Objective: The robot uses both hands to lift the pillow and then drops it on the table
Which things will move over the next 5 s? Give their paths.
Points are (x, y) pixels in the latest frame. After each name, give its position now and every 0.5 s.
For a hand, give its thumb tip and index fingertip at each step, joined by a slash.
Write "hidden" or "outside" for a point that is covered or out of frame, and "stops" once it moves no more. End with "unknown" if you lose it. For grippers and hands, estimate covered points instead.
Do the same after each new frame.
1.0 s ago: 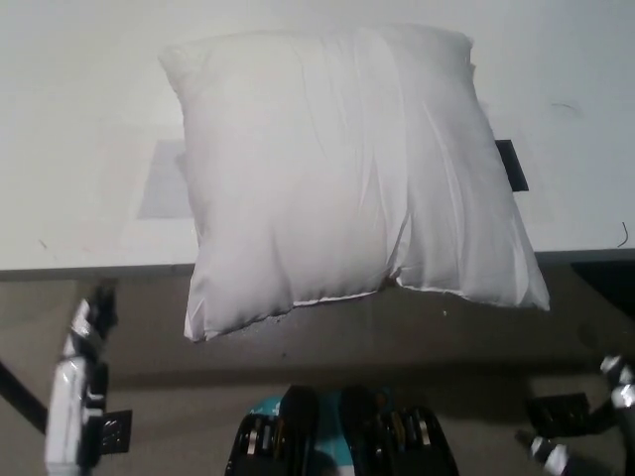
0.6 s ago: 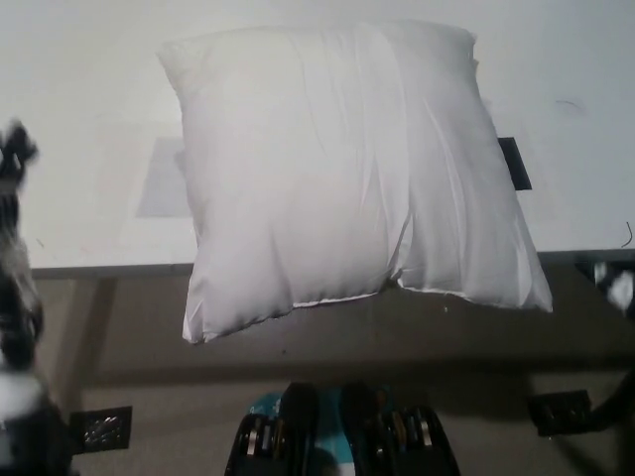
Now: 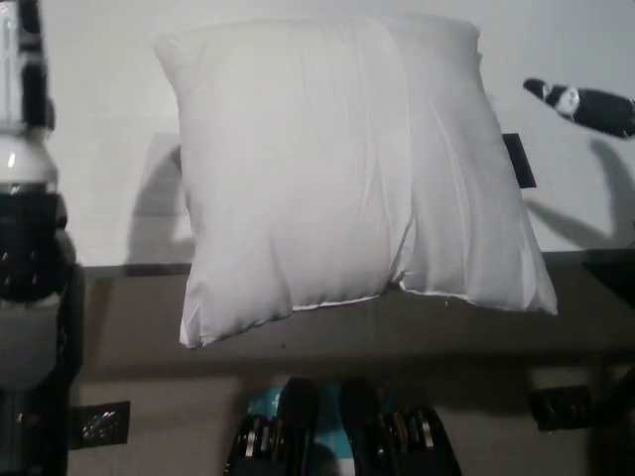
white pillow: (348, 174) (348, 174) (351, 172) (353, 170) (351, 164) (348, 159) (352, 117) (369, 41) (377, 22) (353, 118) (349, 148)
left robot hand: (30, 2)/(24, 0) (125, 3)/(115, 0) (193, 85)/(187, 71) (202, 117)/(196, 112) (213, 123)/(206, 120) (221, 121)/(214, 119) (217, 69)/(211, 67) outside outside (224, 55)/(206, 61) (207, 79)/(186, 79)
right robot hand: (525, 83)/(625, 5) (489, 84)/(568, 0) (468, 144)/(528, 92) (464, 155)/(508, 112) (463, 159)/(483, 117) (462, 157)/(469, 119) (485, 113)/(488, 58) (551, 32)/(547, 9) outside (475, 131)/(488, 79) (479, 156)/(497, 106)

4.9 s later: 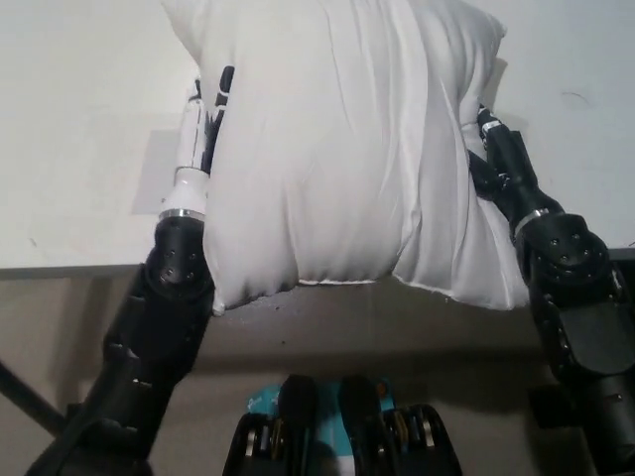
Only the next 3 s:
white pillow: (350, 145) (342, 163) (339, 170) stops
left robot hand: (229, 67)/(202, 72) (117, 128)/(122, 106) (65, 233)/(91, 188) (82, 334)/(106, 279) (106, 368)/(123, 315) (116, 378)/(130, 324) (117, 375)/(131, 320)
right robot hand: (466, 150)/(479, 105) (528, 180)/(569, 107) (590, 259)/(622, 198) (565, 379)/(632, 317) (561, 383)/(633, 338) (559, 380)/(633, 344) (559, 376)/(633, 340)

